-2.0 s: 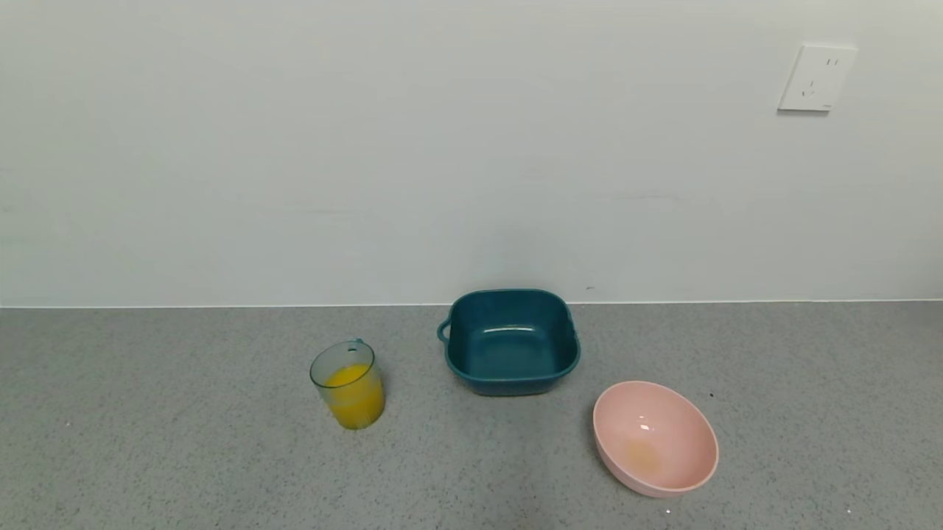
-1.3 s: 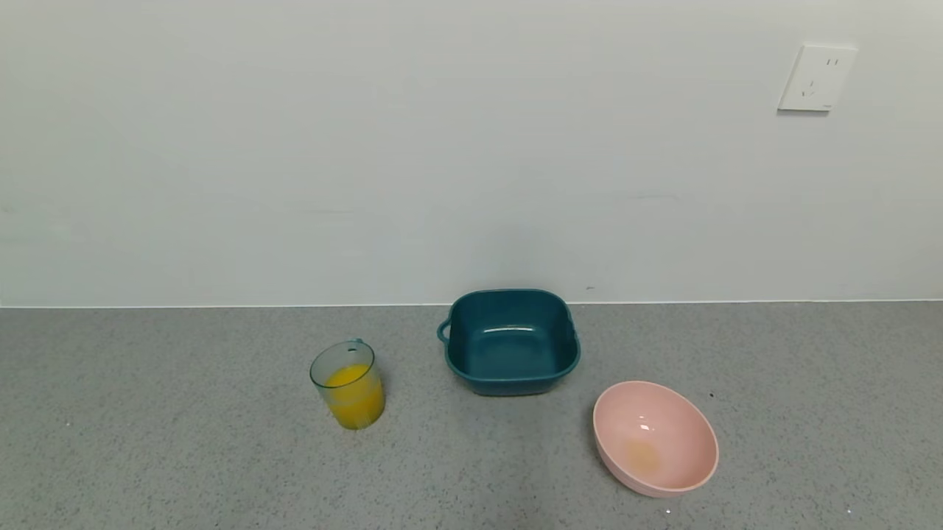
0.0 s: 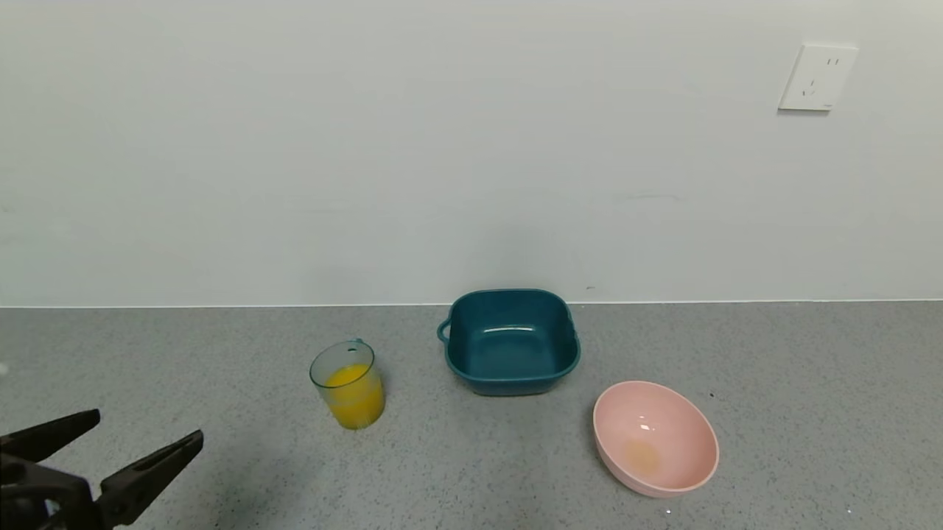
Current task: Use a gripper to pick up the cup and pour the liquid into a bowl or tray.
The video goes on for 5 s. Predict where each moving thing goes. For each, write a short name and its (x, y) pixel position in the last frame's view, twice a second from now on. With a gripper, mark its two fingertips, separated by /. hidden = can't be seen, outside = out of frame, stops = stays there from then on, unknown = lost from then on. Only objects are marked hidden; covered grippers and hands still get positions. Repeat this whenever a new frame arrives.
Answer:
translucent teal cup: (349, 384) (349, 384) (349, 384) (349, 384) (349, 384) (349, 384) (351, 381) (354, 375) (357, 371) stops
robot's left gripper: (94, 414)/(197, 430) (183, 433)/(266, 451) (215, 435)/(291, 451) (245, 420)/(316, 436) (284, 406)/(348, 422) (308, 396)/(369, 410) (318, 383)/(377, 395) (324, 375)/(382, 385) (330, 372)/(387, 382) stops

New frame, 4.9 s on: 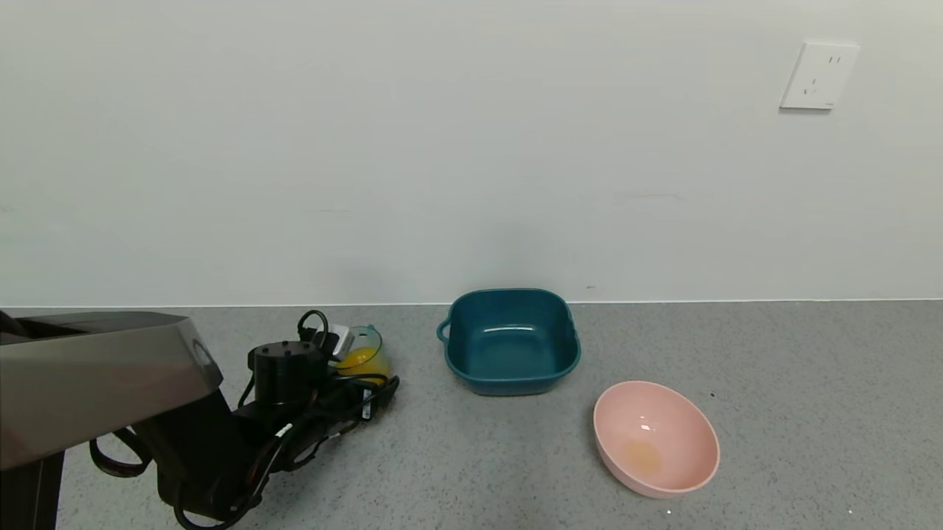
translucent teal cup: (361, 367) (361, 365) (358, 361) (364, 332) (370, 303) (396, 295) (420, 299) (430, 298) (435, 294) (442, 291) (444, 289)
robot's left gripper: (336, 370)/(392, 378) (344, 371)/(385, 377) (339, 366)/(381, 372) (331, 349)/(375, 355) (346, 311)/(391, 323) (367, 295)/(408, 317) (384, 290)/(418, 321) (392, 283)/(419, 319) (397, 274)/(419, 313) (400, 269)/(415, 311) (408, 261)/(415, 304)

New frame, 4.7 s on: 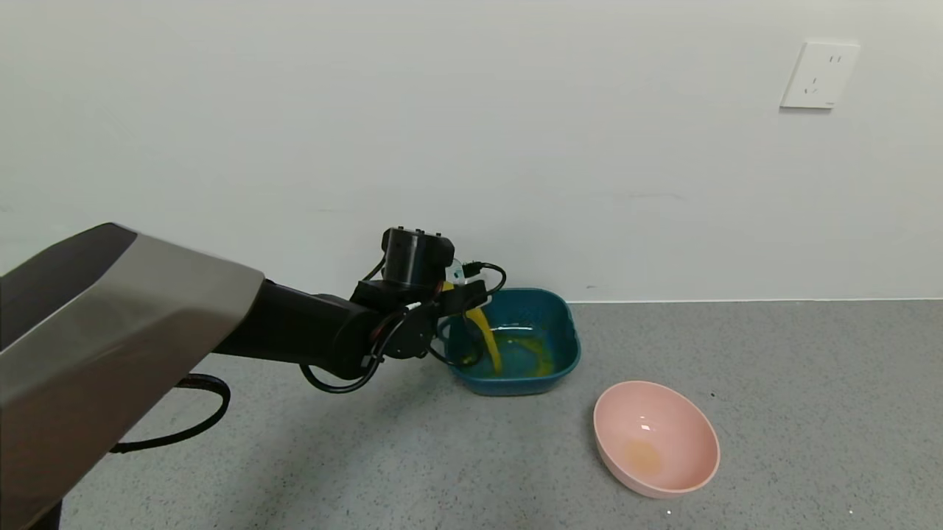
translucent teal cup: (445, 290) (442, 289) (440, 288) (440, 287) (445, 286) (442, 283) (433, 277) (413, 272) (391, 271) (364, 283) (337, 294)
robot's left gripper: (405, 265)/(416, 308) (408, 256)/(410, 300) (407, 245)/(400, 289) (417, 243)/(402, 286) (420, 243)/(404, 286) (416, 238)/(402, 282) (400, 242)/(400, 288) (370, 259)/(392, 302) (333, 261)/(378, 292) (307, 268)/(365, 283) (295, 300)/(354, 301)

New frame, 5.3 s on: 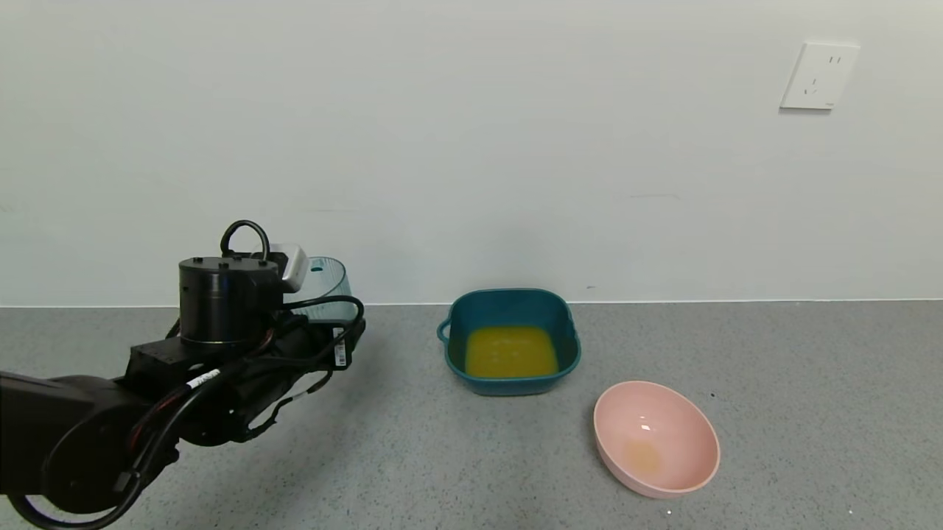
translucent teal cup: (320, 302) (333, 323) (347, 345) (360, 365) (361, 370) stops
robot's left gripper: (294, 321)/(351, 321) (304, 347)/(357, 347) (326, 365)/(374, 366) (333, 376)/(380, 377) (335, 381)/(381, 383) (335, 384)/(381, 385) (330, 384)/(387, 386) (326, 385)/(387, 387) (313, 379)/(379, 381) (281, 389)/(356, 392) (228, 414)/(317, 420)

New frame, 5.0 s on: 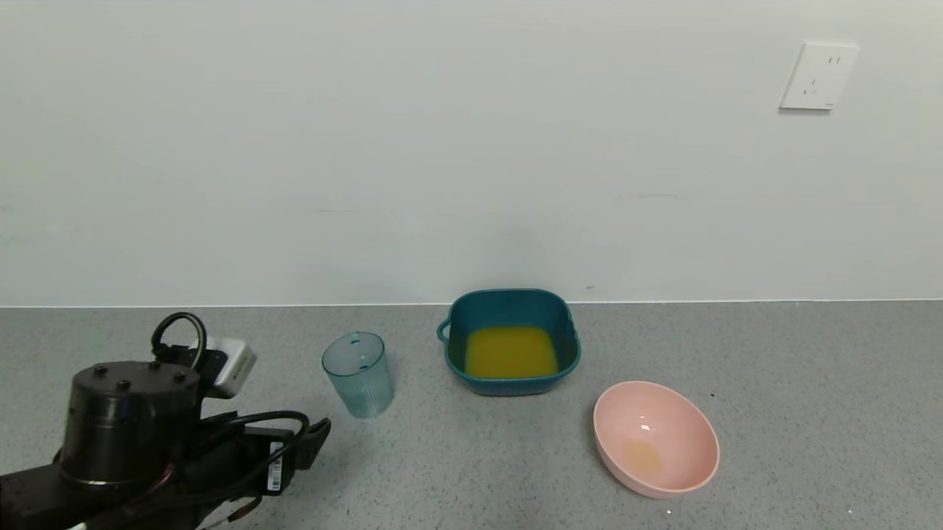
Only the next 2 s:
robot's left gripper: (228, 414)/(317, 420) (122, 468)/(234, 477) outside outside outside

